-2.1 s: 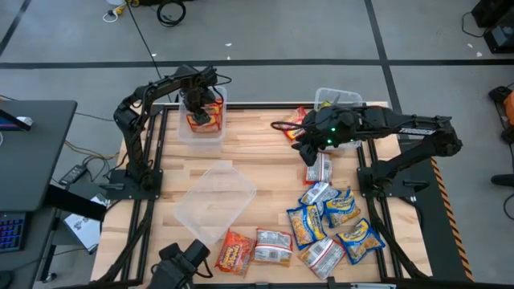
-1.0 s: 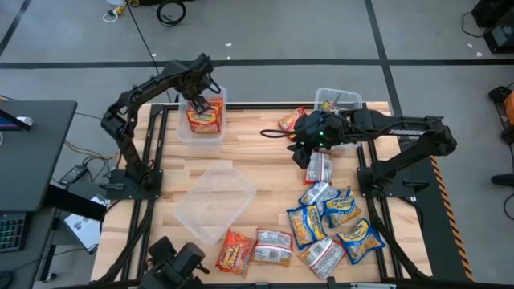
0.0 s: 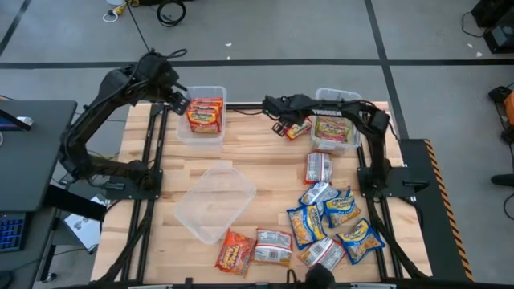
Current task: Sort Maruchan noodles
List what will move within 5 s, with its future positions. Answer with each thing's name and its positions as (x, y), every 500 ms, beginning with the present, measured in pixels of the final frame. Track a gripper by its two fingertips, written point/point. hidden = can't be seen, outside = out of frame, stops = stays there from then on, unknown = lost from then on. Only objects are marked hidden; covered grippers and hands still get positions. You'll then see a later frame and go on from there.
red and yellow noodle packet: (295, 124) (292, 130) hidden hidden (260, 147) (251, 149) (247, 149) (248, 147) (252, 129) (258, 101) (260, 90)
robot's left gripper: (173, 93)/(182, 99) (180, 99)/(188, 107) (182, 101)/(190, 109) (180, 103)/(188, 112) (178, 103)/(185, 113) (181, 107)/(187, 118) (182, 108)/(187, 118) (182, 108)/(187, 118) (202, 112)/(206, 124) (217, 109)/(223, 114) (254, 116)/(257, 114)
robot's right gripper: (289, 118)/(294, 113) (286, 131)/(289, 125) (285, 174)/(283, 166) (298, 161)/(295, 155) (276, 158)/(275, 151) (270, 156)/(269, 149) (260, 164)/(256, 155) (262, 160)/(260, 153) (260, 151)/(260, 151) (265, 104)/(265, 104) (269, 97)/(269, 97)

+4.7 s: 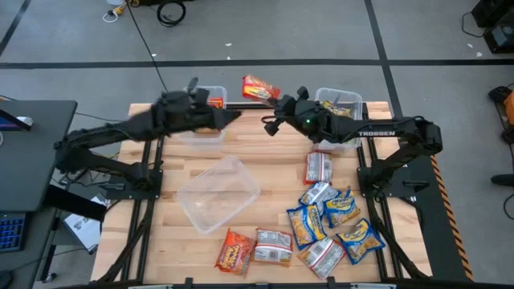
red and yellow noodle packet: (260, 89) (259, 91) (256, 94) (261, 101) (261, 106) (261, 108) (240, 108) (205, 106) (195, 113) (203, 122) (203, 125)
robot's left gripper: (238, 112)/(242, 113) (255, 110)/(259, 107) (259, 108)/(261, 105) (257, 105)/(260, 102) (259, 108)/(263, 105) (258, 110)/(263, 108) (256, 106)/(259, 106) (203, 99)/(207, 104) (197, 114)/(197, 121) (202, 132)/(202, 138) (202, 119)/(203, 128)
robot's right gripper: (269, 99)/(269, 99) (268, 98)/(268, 98) (268, 101)/(268, 101) (262, 114)/(262, 114) (262, 115)/(262, 115) (261, 120)/(261, 119) (262, 119)/(264, 115) (284, 133)/(289, 123) (282, 153)/(287, 142) (282, 156)/(287, 146) (281, 158)/(286, 148)

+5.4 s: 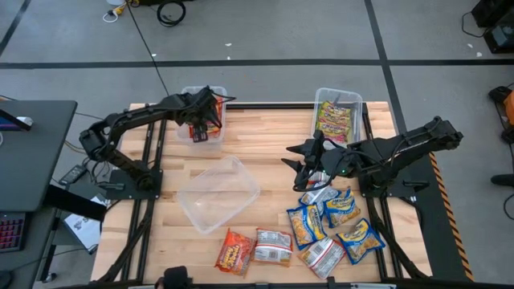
empty clear plastic container: (218, 194) (218, 194) (218, 194) (217, 194) (214, 192) (212, 189) (212, 189) (193, 195) (186, 196) stops
robot's left gripper: (201, 115)/(203, 123) (198, 102)/(202, 111) (197, 147)/(197, 155) (182, 165)/(183, 173) (184, 188)/(184, 195) (174, 185)/(175, 194) (210, 166)/(210, 176) (212, 164)/(212, 173) (219, 179)/(218, 188) (232, 219)/(233, 227) (244, 229)/(247, 237)
robot's right gripper: (282, 160)/(286, 149) (289, 173)/(292, 162) (274, 200)/(274, 190) (259, 207)/(260, 197) (249, 182)/(251, 172) (256, 175)/(257, 165) (250, 190)/(250, 180) (219, 198)/(219, 188) (238, 203)/(236, 193) (285, 208)/(283, 198) (303, 208)/(304, 197)

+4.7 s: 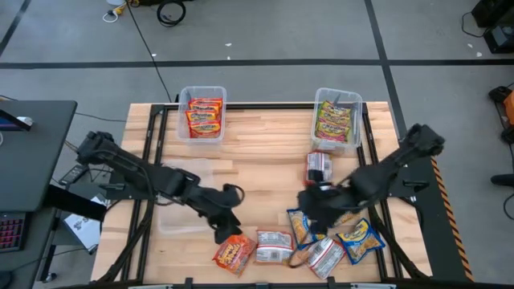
empty clear plastic container: (186, 196) (186, 196) (172, 197) stops
orange noodle packet: (234, 251) (234, 251) (234, 251) (234, 251) (235, 251) (238, 252) (229, 227) (219, 202) (212, 177) (209, 153) (207, 129)
orange noodle packet with white label: (275, 247) (275, 247) (275, 247) (275, 247) (275, 247) (275, 247) (279, 247) (283, 247) stops
robot's left gripper: (239, 225)/(241, 234) (246, 225)/(250, 233) (213, 212)/(216, 221) (228, 231)/(235, 239) (223, 238)/(234, 247) (227, 242)/(237, 250) (246, 236)/(247, 238) (237, 202)/(237, 202) (199, 177)/(199, 177) (172, 171)/(172, 171) (181, 118)/(181, 118)
robot's right gripper: (298, 209)/(298, 198) (302, 212)/(303, 201) (301, 217)/(301, 206) (307, 219)/(308, 208) (309, 221)/(309, 210) (309, 224)/(310, 214) (309, 223)/(309, 212) (304, 216)/(304, 205) (282, 196)/(285, 186) (272, 182)/(277, 174) (270, 178)/(275, 170)

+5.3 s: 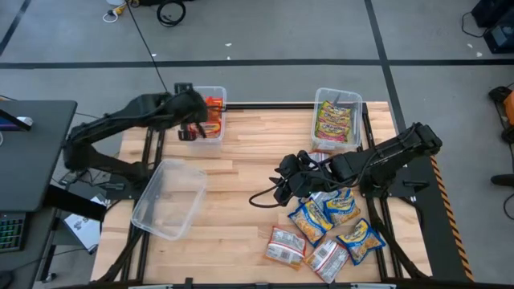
red and yellow noodle packet: (205, 128) (205, 127) (204, 126) (203, 125) (202, 125) hidden hidden (184, 124) stops
orange noodle packet: (206, 114) (204, 120) (203, 126) (201, 131) (201, 133) (200, 133) (193, 132) (185, 131) stops
red noodle packet with white label: (318, 168) (318, 168) (318, 168) (318, 168) (318, 168) (318, 168) (318, 168) (318, 168) (318, 168) hidden (290, 184)
clear container with red packets: (202, 116) (202, 116) (202, 116) (200, 120) (199, 123) (198, 122) (190, 117) (180, 118) stops
robot's left gripper: (196, 108)/(196, 108) (194, 114)/(194, 115) (202, 133)/(202, 133) (203, 143)/(204, 145) (205, 124)/(206, 132) (218, 151)/(219, 157) (204, 140)/(208, 146) (197, 140)/(200, 146) (201, 136)/(203, 143) (206, 140)/(207, 147) (231, 158)/(230, 166)
robot's right gripper: (270, 178)/(275, 171) (270, 179)/(275, 171) (273, 179)/(277, 171) (271, 174)/(276, 166) (267, 161)/(271, 151) (270, 160)/(273, 151) (276, 163)/(280, 154) (292, 171)/(296, 163) (318, 173)/(326, 170) (297, 189)/(303, 185) (302, 193)/(306, 185)

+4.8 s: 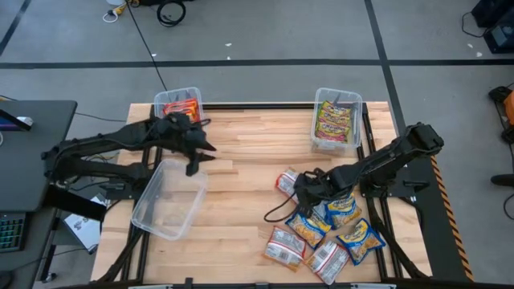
red noodle packet with white label: (294, 186) (283, 180) (272, 173) (267, 170) (268, 170) (259, 157) (243, 136) (212, 130) (181, 123) (179, 130) (178, 132)
robot's left gripper: (216, 150)/(216, 158) (243, 167)/(241, 178) (251, 173)/(248, 187) (262, 171)/(258, 182) (267, 175)/(263, 184) (261, 171)/(261, 172) (245, 134)/(245, 136) (203, 102)/(203, 103) (184, 115)/(185, 116) (184, 136)/(184, 137) (173, 126)/(174, 127)
robot's right gripper: (299, 199)/(302, 192) (291, 187)/(295, 180) (266, 170)/(269, 163) (285, 151)/(290, 143) (295, 146)/(300, 140) (295, 146)/(300, 139) (290, 150)/(294, 144) (287, 141)/(292, 135) (284, 140)/(288, 133) (286, 147)/(289, 139) (288, 148)/(291, 141)

